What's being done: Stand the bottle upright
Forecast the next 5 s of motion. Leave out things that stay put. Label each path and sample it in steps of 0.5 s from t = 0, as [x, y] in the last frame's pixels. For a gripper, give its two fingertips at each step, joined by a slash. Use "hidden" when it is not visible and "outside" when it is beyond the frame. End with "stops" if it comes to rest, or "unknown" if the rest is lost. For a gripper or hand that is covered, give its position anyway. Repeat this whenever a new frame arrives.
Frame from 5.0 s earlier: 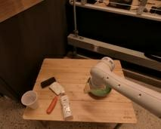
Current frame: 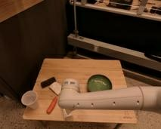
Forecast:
robot's right gripper: [84, 99]/[68, 112] [83, 99]/[67, 112] [76, 99]/[59, 110] [73, 98]/[57, 109] [73, 96]/[58, 106] [75, 98]/[60, 107] [77, 99]/[62, 108] [75, 98]/[60, 107] [72, 97]/[58, 107] [71, 96]/[57, 105] [71, 95]/[57, 104]

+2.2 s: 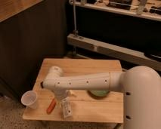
clear plastic bottle with white cap: [66, 106] [66, 106] [66, 106] [66, 106] [66, 106] [66, 106] [66, 106] [68, 105] [71, 105] [75, 106] [75, 106]
robot's right gripper: [74, 96]/[58, 106] [76, 99]/[61, 108] [76, 98]/[61, 108] [74, 98]/[59, 107] [72, 97]/[57, 106] [71, 95]/[57, 104] [70, 96]/[59, 103] [66, 98]/[64, 100] [66, 98]/[65, 99] [70, 99]/[69, 99] [69, 99]/[68, 99]

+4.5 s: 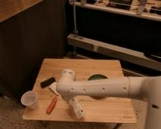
clear plastic bottle with white cap: [75, 106] [75, 106] [73, 105] [72, 101] [70, 96] [70, 92] [70, 90] [69, 89] [69, 88] [70, 89] [70, 90]
robot's right gripper: [70, 99]/[69, 99] [69, 99]/[68, 99] [69, 97]/[68, 97] [67, 93]/[66, 94] [67, 88]/[66, 89] [67, 85]/[67, 86] [67, 84]/[67, 85] [67, 83]/[66, 84] [68, 84]/[67, 85] [69, 85]/[68, 86] [71, 82]/[67, 91]

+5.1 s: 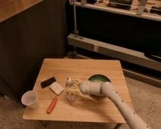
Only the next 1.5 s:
clear plastic bottle with white cap: [70, 90] [70, 91] [71, 90] [72, 93]
robot's right gripper: [71, 81]/[67, 92] [72, 80]/[68, 96] stops

